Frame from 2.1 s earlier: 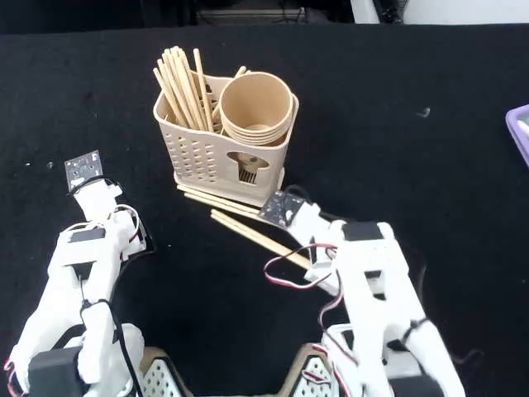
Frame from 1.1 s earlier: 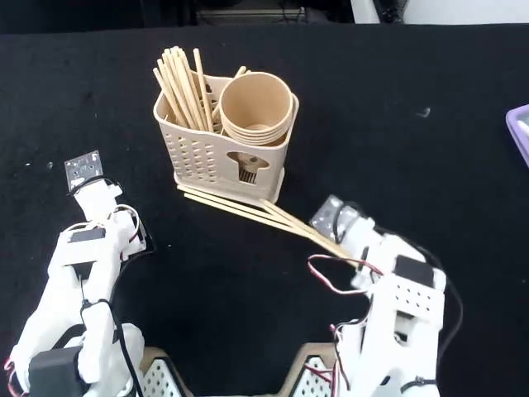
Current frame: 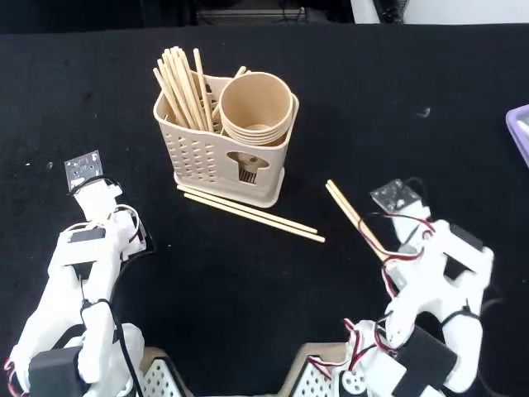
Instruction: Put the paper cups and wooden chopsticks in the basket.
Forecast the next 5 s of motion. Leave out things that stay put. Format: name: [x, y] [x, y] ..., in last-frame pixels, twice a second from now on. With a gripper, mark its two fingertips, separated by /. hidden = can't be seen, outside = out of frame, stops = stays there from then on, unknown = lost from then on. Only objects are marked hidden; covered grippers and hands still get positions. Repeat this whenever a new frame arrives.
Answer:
wooden chopstick: [378, 244] [376, 245] [374, 246] [370, 238] [359, 194] [345, 132] [297, 80] [233, 51] [201, 48] [185, 91] [179, 117]
wooden chopstick: [374, 247] [373, 248] [371, 249] [368, 241] [354, 196] [340, 133] [292, 78] [227, 51] [195, 48] [181, 95] [175, 125]
right gripper: [384, 261]/[392, 256] [377, 256]/[386, 250] [371, 251]/[379, 244] [363, 237]/[372, 231] [350, 193]/[361, 188] [336, 126]/[350, 122] [284, 79]/[304, 71] [220, 47]/[238, 39] [189, 42]/[205, 34] [177, 66]/[199, 54] [204, 117]/[231, 103]

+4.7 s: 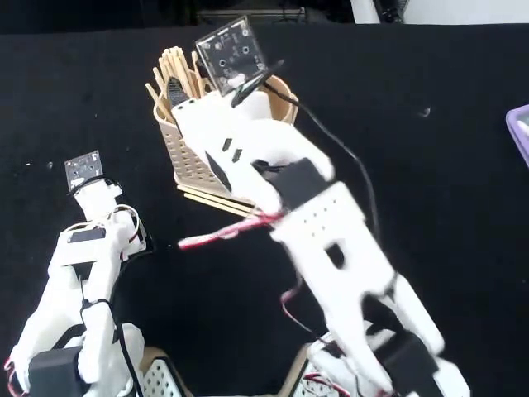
right gripper: [172, 78]/[199, 63] [226, 144]/[252, 131] [261, 185]/[285, 172] [265, 182]/[289, 170] [268, 175]/[292, 165] [265, 172]/[290, 162] [259, 163]/[282, 155] [265, 160]/[289, 153] [272, 158]/[297, 151] [277, 156]/[303, 150] [282, 159]/[307, 153]

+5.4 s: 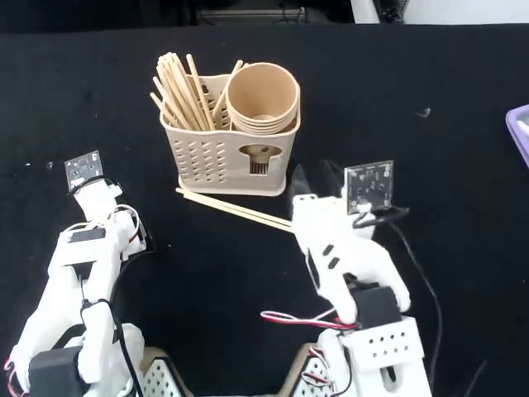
wooden chopstick: [246, 210] [246, 210] [246, 210] [246, 210] [244, 216] [243, 225] [241, 235] [229, 229] [214, 219] [207, 217] [263, 249]
wooden chopstick: [253, 218] [253, 218] [253, 218] [253, 218] [252, 223] [251, 233] [250, 242] [238, 236] [223, 225] [216, 222] [269, 255]
right gripper: [298, 165]/[324, 160] [317, 198]/[341, 191] [321, 226]/[344, 214] [310, 238]/[328, 221] [299, 244]/[311, 228] [289, 250]/[298, 238] [280, 256]/[285, 249] [265, 249]/[270, 242] [249, 238]/[254, 231] [241, 237]/[246, 229] [294, 270]/[303, 261]

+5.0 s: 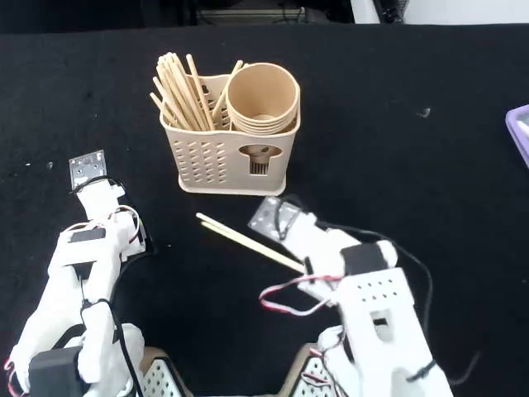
wooden chopstick: [263, 249] [272, 249] [272, 250] [272, 250] [273, 251] [273, 254] [272, 263] [253, 234] [231, 191] [214, 127] [191, 68]
wooden chopstick: [269, 255] [276, 266] [276, 266] [276, 266] [281, 262] [283, 263] [282, 270] [262, 242] [237, 200] [218, 136] [193, 76]
right gripper: [294, 270]/[303, 261] [286, 270]/[300, 246] [275, 266]/[289, 245] [263, 261]/[277, 244] [268, 258]/[277, 249] [272, 259]/[278, 252] [270, 268]/[276, 260] [252, 241]/[259, 233] [231, 200]/[240, 191] [210, 137]/[224, 126] [185, 78]/[200, 65]

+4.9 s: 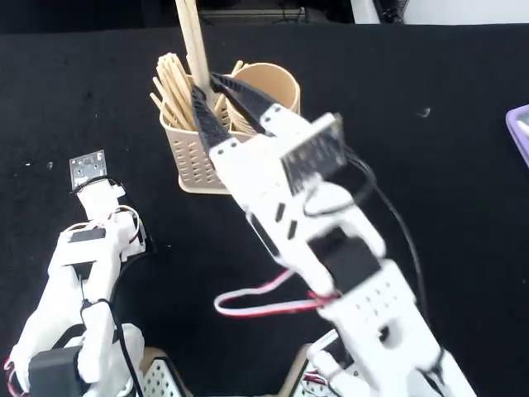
wooden chopstick: [201, 76] [179, 58] [183, 62] [185, 86] [183, 118] stops
wooden chopstick: [203, 84] [181, 66] [183, 69] [184, 96] [181, 136] stops
left gripper: [121, 232]/[131, 229] [121, 232]/[131, 229] [121, 232]/[131, 229] [121, 232]/[131, 229] [121, 232]/[131, 229] [121, 232]/[131, 229] [119, 230]/[129, 227] [111, 225]/[121, 223] [102, 220]/[112, 218] [106, 219]/[116, 218] [131, 220]/[141, 220]
right gripper: [194, 86]/[211, 74] [172, 64]/[187, 53] [177, 68]/[191, 59] [207, 95]/[219, 87] [250, 131]/[261, 124] [310, 179]/[323, 175] [319, 205]/[331, 202] [313, 208]/[325, 206] [307, 212]/[318, 209] [306, 211]/[317, 208] [302, 207]/[313, 204]

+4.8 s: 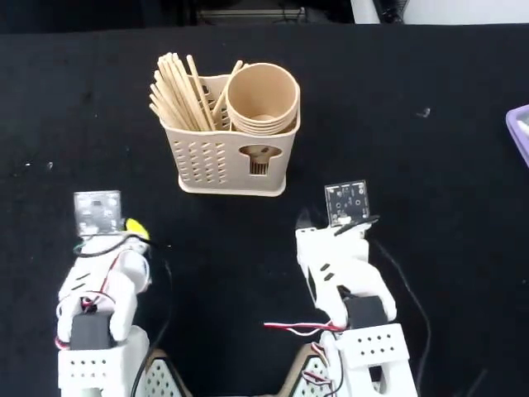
left gripper: [117, 220]/[127, 219] [143, 223]/[154, 225] [137, 242]/[147, 243] [130, 262]/[140, 260] [126, 265]/[136, 263] [126, 265]/[136, 263] [125, 265]/[135, 263] [120, 265]/[130, 262] stops
right gripper: [304, 209]/[316, 207] [301, 208]/[312, 205] [309, 228]/[320, 225] [321, 252]/[332, 251] [338, 256]/[348, 256] stops

